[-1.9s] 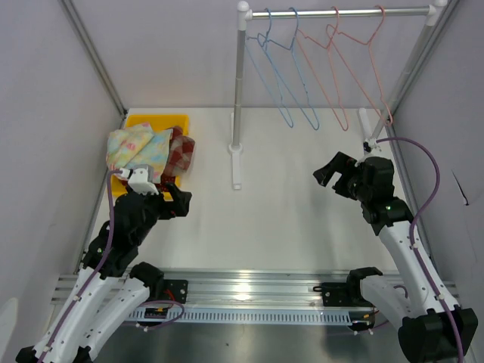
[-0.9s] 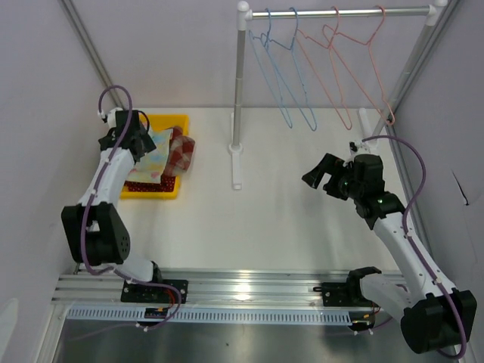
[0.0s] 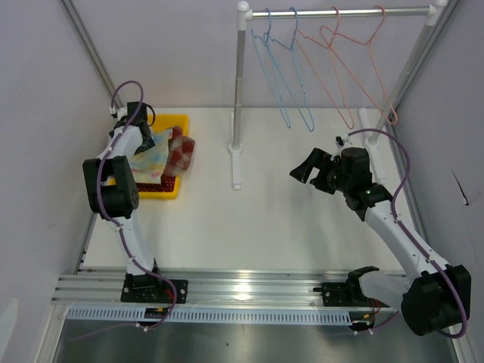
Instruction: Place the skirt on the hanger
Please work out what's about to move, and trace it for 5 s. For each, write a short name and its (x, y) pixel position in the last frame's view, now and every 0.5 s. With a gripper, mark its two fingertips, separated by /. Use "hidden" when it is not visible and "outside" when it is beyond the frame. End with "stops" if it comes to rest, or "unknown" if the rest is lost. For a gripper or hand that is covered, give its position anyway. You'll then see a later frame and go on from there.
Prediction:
pastel floral skirt: (139, 151) (142, 152) (152, 146) (188, 178) (213, 209) (211, 213) (213, 214) (243, 213) (264, 213) (268, 215) (275, 207)
robot's left gripper: (126, 158)/(142, 151) (136, 154)/(136, 154) (142, 130)/(142, 130) (204, 180)/(204, 180) (234, 230)/(234, 230) (231, 241)/(231, 241) (228, 244)/(228, 244) (238, 238)/(249, 239) (235, 253)/(248, 254) (237, 266)/(248, 266) (239, 255)/(239, 255)
robot's right gripper: (291, 173)/(310, 181) (292, 171)/(311, 179) (294, 168)/(313, 176) (297, 166)/(316, 173) (280, 212)/(301, 216) (260, 204)/(279, 205) (259, 208)/(262, 207) (301, 211)/(301, 211) (323, 220)/(323, 220) (327, 219)/(327, 219) (332, 214)/(332, 214)

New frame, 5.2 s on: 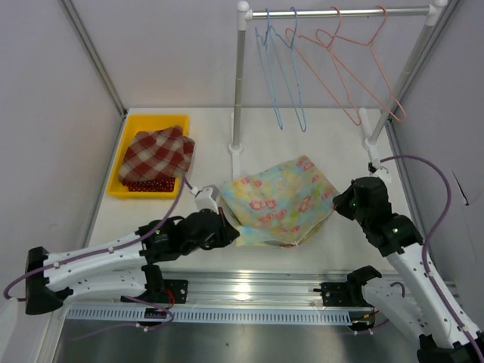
pastel floral skirt: (279, 203) (283, 183) (275, 152) (287, 172) (290, 193) (291, 195) stops
robot's left gripper: (238, 233)/(238, 233) (227, 155)/(227, 155) (241, 108)/(241, 108) (242, 179)/(242, 179) (241, 220)/(241, 220) (231, 224)/(239, 224) (225, 219)/(237, 219) (221, 218)/(234, 218) (221, 214)/(234, 214) stops
robot's right gripper: (337, 199)/(337, 199) (341, 145)/(341, 145) (343, 109)/(343, 109) (338, 176)/(338, 176) (330, 214)/(334, 218) (331, 202)/(347, 216) (339, 177)/(354, 186) (310, 77)/(329, 74) (271, 70)/(287, 64) (268, 69)/(279, 65) (276, 58)/(276, 58)

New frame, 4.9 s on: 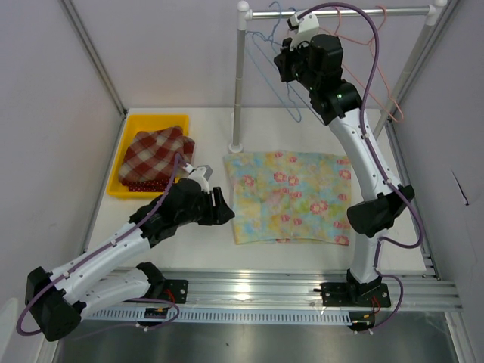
blue wire hanger: (274, 65) (280, 67) (289, 76) (288, 147) (270, 227) (269, 246) (272, 252) (272, 254) (273, 255) (273, 255) (269, 250)
robot's left gripper: (220, 214)/(234, 214) (220, 214)/(234, 214) (220, 214)/(234, 214) (218, 215)/(232, 215) (219, 219)/(232, 220) (226, 238)/(239, 239) (230, 242)/(243, 243) (236, 238)/(250, 239) (235, 240)/(249, 241) (238, 239)/(244, 240) (236, 224)/(236, 224)
robot's right gripper: (276, 59)/(276, 59) (281, 60)/(281, 60) (295, 69)/(295, 69) (301, 136)/(301, 136) (273, 225)/(273, 225) (274, 239)/(274, 239) (282, 245)/(282, 245) (283, 250)/(283, 250) (285, 249)/(285, 249) (286, 249)/(286, 249) (284, 242)/(284, 242)

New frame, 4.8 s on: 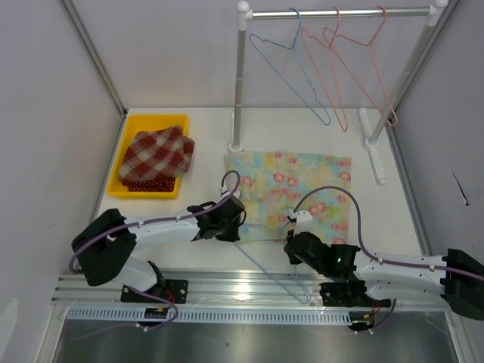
pastel floral skirt: (290, 197) (280, 207) (270, 219) (271, 222) (274, 222) (274, 222) (273, 224) (271, 225) (268, 225) (267, 225) (272, 223)
blue wire hanger: (272, 255) (265, 245) (258, 240) (258, 236) (260, 233) (264, 230) (270, 223) (272, 220) (271, 219) (272, 215) (275, 208)
robot's left gripper: (237, 237)/(237, 237) (219, 216)/(219, 216) (194, 210)/(194, 210) (194, 221)/(194, 221) (215, 224)/(229, 223) (254, 252)/(257, 252) (250, 259)/(251, 259) (243, 259)/(245, 259) (237, 257)/(239, 257) (235, 258)/(238, 257) (238, 223)/(248, 224)
robot's right gripper: (286, 247)/(286, 247) (282, 239)/(282, 239) (281, 237)/(281, 237) (284, 231)/(284, 231) (280, 228)/(280, 228) (281, 225)/(281, 225) (288, 220)/(288, 220) (289, 219)/(289, 219) (288, 218)/(288, 218) (286, 216)/(286, 216) (287, 207)/(287, 207)

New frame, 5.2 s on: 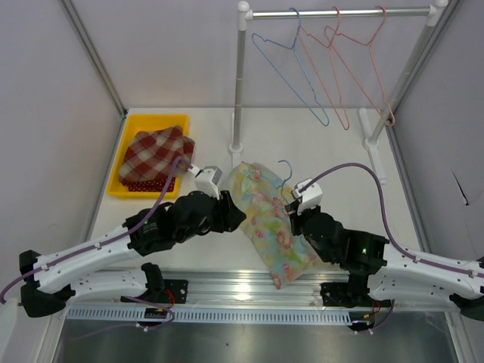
pastel floral skirt: (274, 222) (273, 197) (289, 161) (281, 137) (275, 113) (265, 104) (263, 107) (270, 112) (271, 109) (269, 113) (273, 109)
blue wire hanger: (276, 206) (284, 175) (295, 131) (284, 95) (278, 69) (269, 62) (263, 66) (267, 69) stops
robot's left gripper: (234, 214)/(245, 215) (218, 205)/(229, 206) (213, 203)/(224, 204) (210, 202)/(222, 204) (205, 203)/(217, 205) (204, 204)/(216, 206) (205, 206)/(217, 208) (202, 205)/(217, 207) (195, 192)/(213, 192) (169, 166)/(187, 160) (172, 149)/(188, 145)
robot's right gripper: (287, 205)/(287, 205) (292, 174)/(292, 174) (304, 126)/(304, 126) (292, 90)/(292, 90) (282, 64)/(282, 64) (273, 55)/(273, 55) (266, 63)/(266, 63) (264, 67)/(279, 65) (283, 79)/(303, 78) (298, 143)/(314, 141) (294, 172)/(309, 170)

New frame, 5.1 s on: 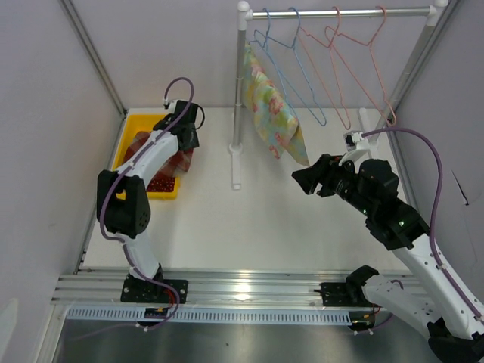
red plaid skirt: (157, 155) (157, 155) (161, 147) (199, 149) (241, 192) (209, 228) (209, 227) (208, 227) (210, 229) (228, 230) (234, 228)
robot's left gripper: (172, 149)/(188, 145) (176, 155)/(179, 154) (166, 132)/(166, 132) (185, 111)/(185, 111) (222, 160)/(222, 160) (213, 194)/(215, 194) (215, 199)/(216, 198) (215, 198)/(216, 198) (214, 200)/(216, 200) (218, 202)/(233, 201) (237, 187)/(253, 192)
robot's right gripper: (294, 173)/(309, 171) (294, 177)/(308, 176) (292, 178)/(305, 177) (290, 176)/(302, 175) (292, 177)/(305, 176) (282, 202)/(294, 200) (255, 216)/(269, 211) (241, 210)/(254, 204) (249, 207)/(249, 207) (286, 218)/(286, 218) (284, 213)/(284, 213)

